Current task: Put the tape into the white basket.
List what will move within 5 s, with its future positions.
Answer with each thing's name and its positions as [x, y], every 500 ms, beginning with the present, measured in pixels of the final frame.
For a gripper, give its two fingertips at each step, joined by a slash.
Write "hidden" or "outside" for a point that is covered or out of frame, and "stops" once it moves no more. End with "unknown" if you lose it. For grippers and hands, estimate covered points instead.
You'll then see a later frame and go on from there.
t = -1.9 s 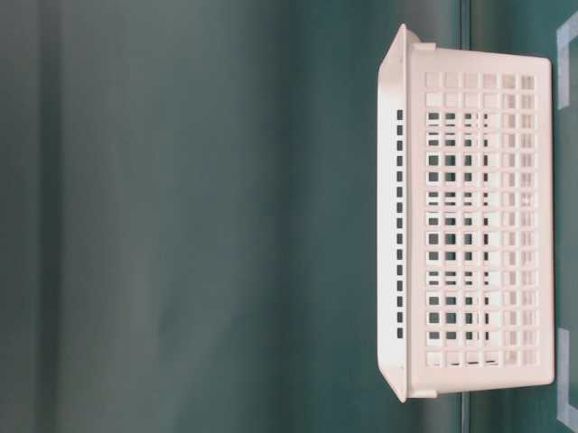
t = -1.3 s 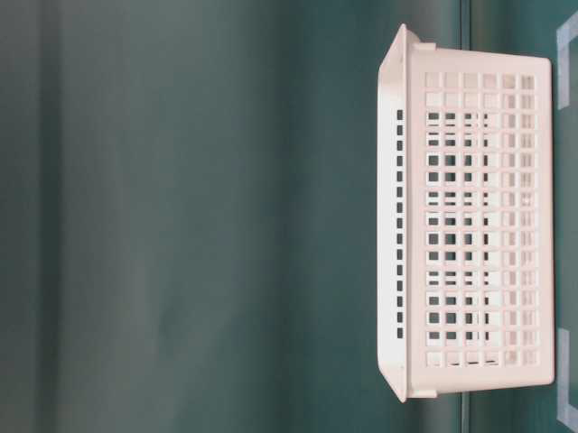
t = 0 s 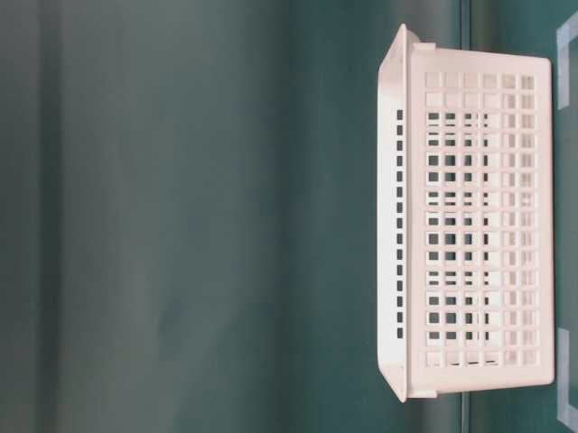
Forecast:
robot's right gripper: outside outside/[200, 50] [210, 29]/[235, 86] [351, 89]/[334, 143] [460, 99]/[413, 158] [561, 102]/[484, 170] outside/[569, 185] outside outside outside outside

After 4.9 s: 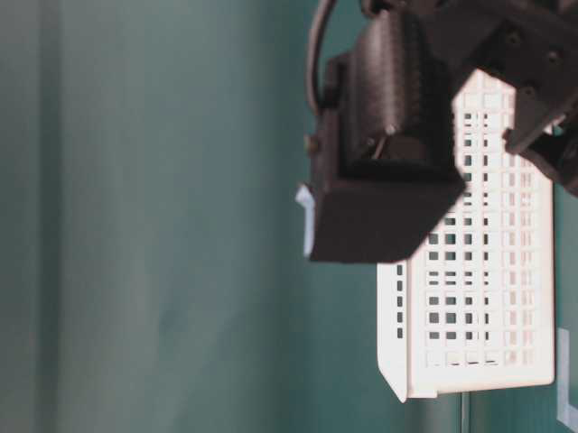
teal tape roll: hidden hidden hidden hidden hidden hidden [506, 131] [423, 154] [362, 161] [345, 142] [345, 134]
robot's right gripper: outside outside outside outside outside outside [501, 89]/[448, 143] [439, 132]/[405, 160] [355, 166]/[341, 163] [339, 149]/[331, 133] [347, 142]/[340, 122]

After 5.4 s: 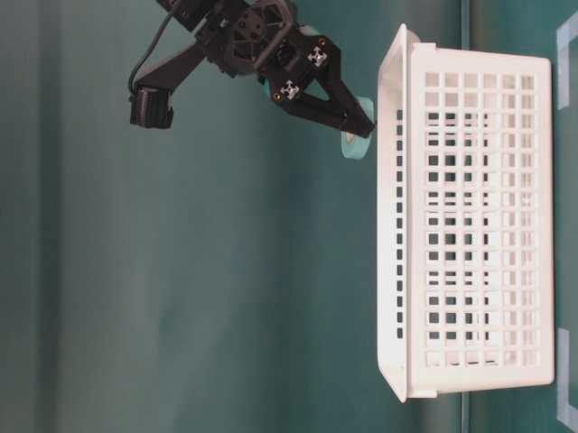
teal tape roll: [358, 128] [452, 137] [518, 141] stops
robot's right gripper: [361, 136]/[354, 116] [352, 140]/[343, 113] [295, 92]/[296, 78] outside/[280, 8] outside outside outside outside outside outside outside

